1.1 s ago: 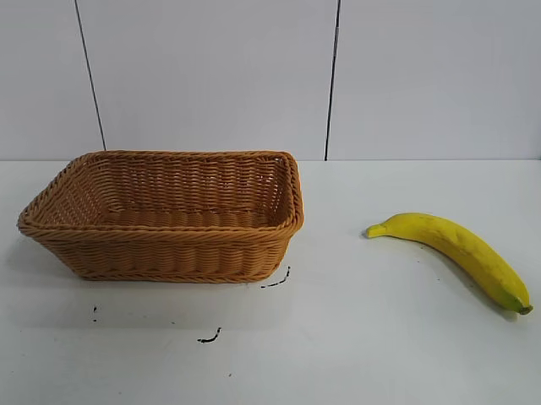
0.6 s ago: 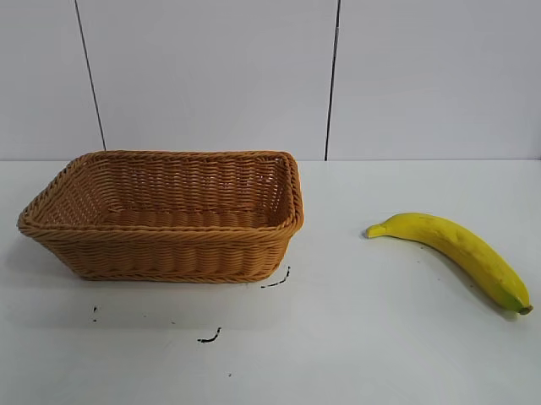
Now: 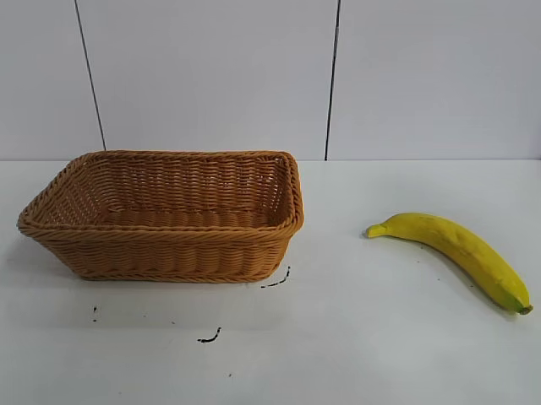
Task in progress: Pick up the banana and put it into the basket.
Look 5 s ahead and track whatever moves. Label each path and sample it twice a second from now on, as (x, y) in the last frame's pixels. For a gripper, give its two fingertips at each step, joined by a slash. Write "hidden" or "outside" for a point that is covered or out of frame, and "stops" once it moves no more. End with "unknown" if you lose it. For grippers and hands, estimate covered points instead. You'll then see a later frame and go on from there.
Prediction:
yellow banana: (462, 251) (462, 251) (462, 251) (462, 251) (462, 251) (462, 251) (462, 251) (464, 251) (466, 194) (462, 124) (368, 81)
robot's right gripper: outside outside (495, 172)/outside (452, 213)/(499, 207) (447, 255)/(493, 249) (442, 250)/(487, 243) (445, 251)/(489, 244) (460, 257)/(480, 254) (476, 212)/(497, 209) (464, 135)/(486, 133) (372, 94)/(390, 90)

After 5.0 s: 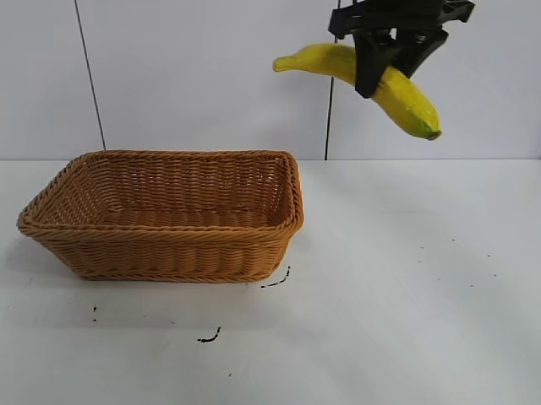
yellow banana: (368, 81) (240, 104) (173, 137) (173, 178) (174, 210) stops
robot's right gripper: (372, 94)/(390, 90) (245, 115)/(262, 108) (183, 150)/(197, 138) (183, 181)/(196, 169) (171, 188)/(202, 163) (207, 95)/(252, 86) (357, 73)/(399, 68) (420, 73)/(465, 71) (485, 114)/outside outside outside

